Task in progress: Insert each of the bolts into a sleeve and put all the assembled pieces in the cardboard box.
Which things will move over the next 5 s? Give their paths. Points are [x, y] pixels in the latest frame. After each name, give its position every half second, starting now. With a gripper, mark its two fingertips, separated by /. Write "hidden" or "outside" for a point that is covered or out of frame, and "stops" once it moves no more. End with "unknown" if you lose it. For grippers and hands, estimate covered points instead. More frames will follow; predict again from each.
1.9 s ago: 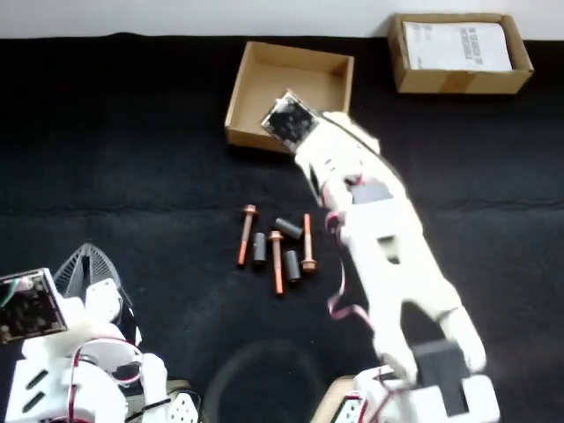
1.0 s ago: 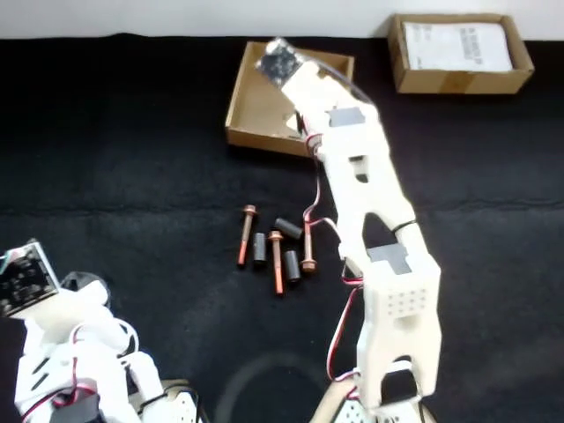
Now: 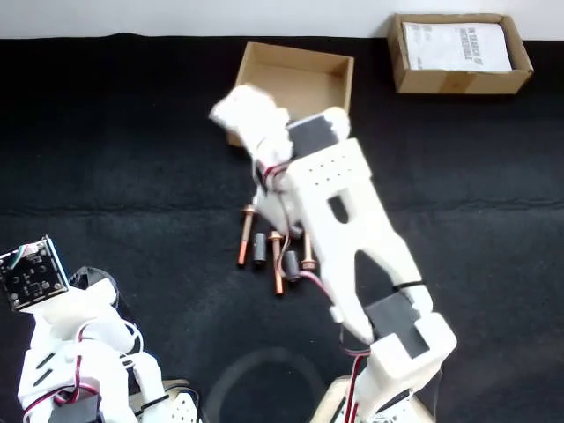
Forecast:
black sleeve: [288, 228] hidden hidden hidden hidden [381, 204] [435, 254] hidden hidden hidden hidden
left gripper: [89, 268]/[82, 268] [78, 274]/[70, 274] [78, 275]/[71, 275] [81, 272]/[73, 272] [91, 259]/[83, 259] [157, 210]/[140, 209] [250, 209]/[229, 201] [298, 232]/[278, 219] [311, 246]/[289, 232] [320, 253]/[306, 249] [348, 241]/[339, 239]
right gripper: [279, 222]/[300, 206] [282, 234]/[297, 214] [282, 236]/[295, 217] [281, 224]/[291, 210] [291, 167]/[303, 155] [345, 193]/[363, 186] [425, 256]/[445, 257] [463, 295]/[483, 300] [466, 311]/[485, 316] [468, 320]/[486, 325] [468, 320]/[487, 326]

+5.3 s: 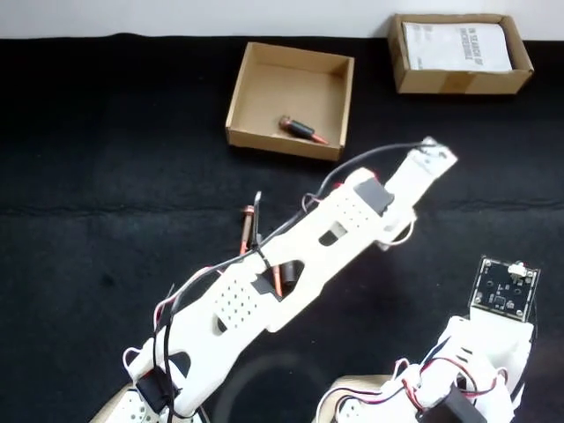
copper bolt: hidden [362, 219] [361, 227] hidden hidden hidden hidden [307, 137] [303, 183] [318, 189] [324, 193]
black sleeve: hidden hidden hidden hidden hidden [453, 253] [378, 244] [322, 238] stops
left gripper: [369, 232]/[361, 227] [370, 218]/[366, 226] [366, 221]/[366, 229] [365, 210]/[363, 215] [364, 195]/[361, 194] [363, 180]/[359, 173] [344, 128]/[334, 124] [321, 120]/[306, 118] [315, 166]/[301, 163] [332, 172]/[318, 169] [338, 176]/[324, 173]
right gripper: [469, 321]/[487, 326] [468, 319]/[487, 324] [466, 318]/[485, 323] [462, 307]/[481, 312] [452, 279]/[473, 285] [442, 251]/[465, 258] [364, 239]/[388, 241] [308, 234]/[331, 232] stops

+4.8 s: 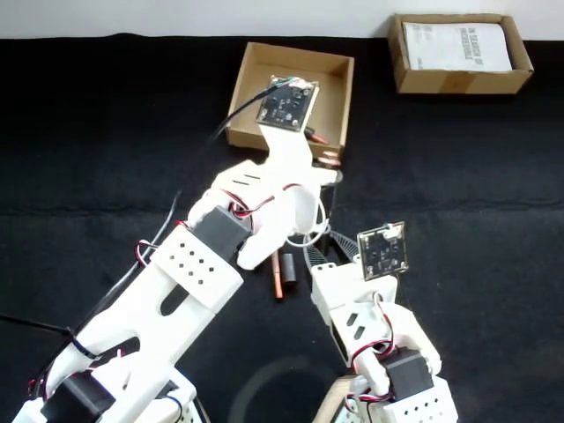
copper bolt: [321, 191] [328, 196] [325, 196] [320, 193] [320, 185] [319, 185] [317, 174] [319, 173] [325, 185] [329, 195] [329, 195]
left gripper: [335, 174]/[321, 171] [343, 179]/[329, 175] [339, 177]/[325, 174] [333, 175]/[319, 172] [335, 167]/[321, 162] [334, 167]/[320, 160] [330, 156]/[315, 147] [331, 154]/[316, 145] [336, 168]/[321, 160] [340, 179]/[325, 171] [341, 177]/[326, 170]

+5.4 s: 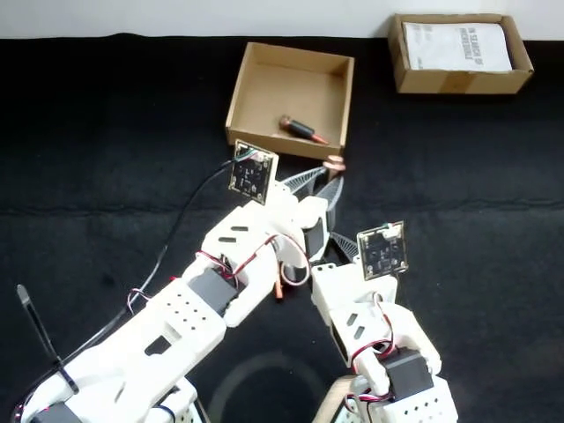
copper bolt: [329, 194] [326, 199] [323, 221] [322, 238] [321, 184] [321, 129] hidden hidden hidden hidden hidden
black sleeve: hidden [322, 238] [322, 238] [322, 238] [321, 182] [320, 126] hidden hidden hidden hidden hidden
left gripper: [341, 176]/[326, 168] [338, 182]/[323, 175] [334, 208]/[316, 202] [349, 237]/[310, 221] [269, 216]/[243, 207] [188, 194]/[176, 192] [140, 195]/[133, 195] [111, 209]/[105, 209] [114, 231]/[107, 231] [123, 249]/[116, 248] [125, 252]/[118, 251]
right gripper: [308, 234]/[330, 232] [306, 235]/[329, 234] [309, 236]/[333, 234] [308, 236]/[331, 234] [309, 183]/[331, 178] [309, 130]/[331, 123] [311, 108]/[329, 99] [315, 115]/[331, 107] [313, 118]/[336, 107] [309, 119]/[339, 113] [307, 183]/[336, 177]

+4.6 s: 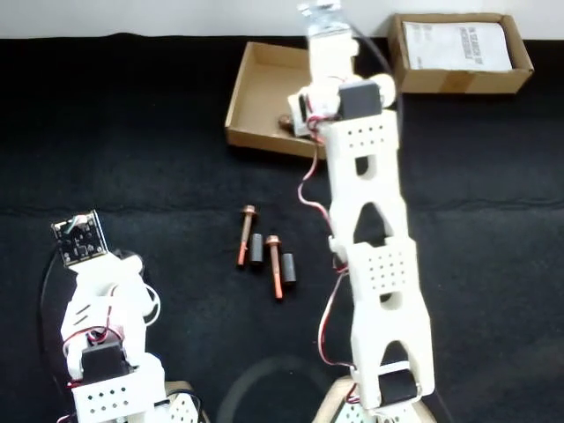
black sleeve: [288, 269] [288, 269] hidden hidden hidden hidden hidden hidden hidden [471, 286] [471, 285]
left gripper: [125, 252]/[118, 251] [125, 252]/[118, 251] [125, 252]/[118, 251] [125, 252]/[118, 251] [125, 252]/[118, 251] [125, 252]/[118, 251] [129, 257]/[120, 257] [153, 276]/[139, 277] [204, 265]/[186, 264] [255, 254]/[234, 252] [275, 249]/[256, 246]
right gripper: [308, 120]/[339, 115] [307, 199]/[336, 192] [285, 253]/[311, 241] [276, 275]/[301, 261] [278, 278]/[301, 266] [282, 274]/[298, 267] [295, 260]/[313, 253] [351, 228]/[371, 225] [396, 250]/[417, 251] [440, 272]/[463, 277] [459, 280]/[481, 287]

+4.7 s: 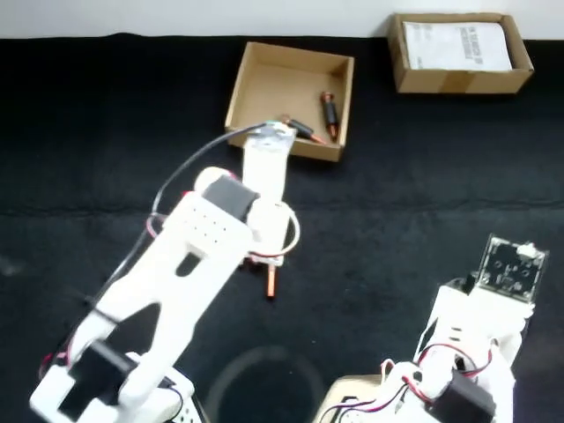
copper bolt: [271, 265] [271, 265] [271, 265] [274, 254] [281, 226] [235, 231] [189, 236] [179, 227] [229, 208] [270, 197] [287, 195]
black sleeve: [471, 286] [471, 285] [471, 284] [463, 276] [443, 256] [382, 253] [320, 251] [295, 249] [298, 241] [301, 236] [302, 236]
left gripper: [275, 249]/[253, 247] [276, 248]/[258, 246] [276, 247]/[263, 245] [280, 235]/[270, 234] [290, 207]/[279, 205] [247, 217]/[234, 214] [203, 226]/[188, 222] [193, 215]/[174, 208] [237, 192]/[217, 186] [276, 181]/[256, 177] [297, 177]/[278, 172]
right gripper: [458, 280]/[481, 287] [459, 279]/[481, 287] [460, 278]/[481, 286] [451, 270]/[473, 277] [430, 250]/[454, 256] [368, 250]/[392, 249] [307, 249]/[330, 243] [282, 249]/[305, 241] [285, 239]/[308, 232] [288, 233]/[311, 226] [289, 233]/[311, 225]

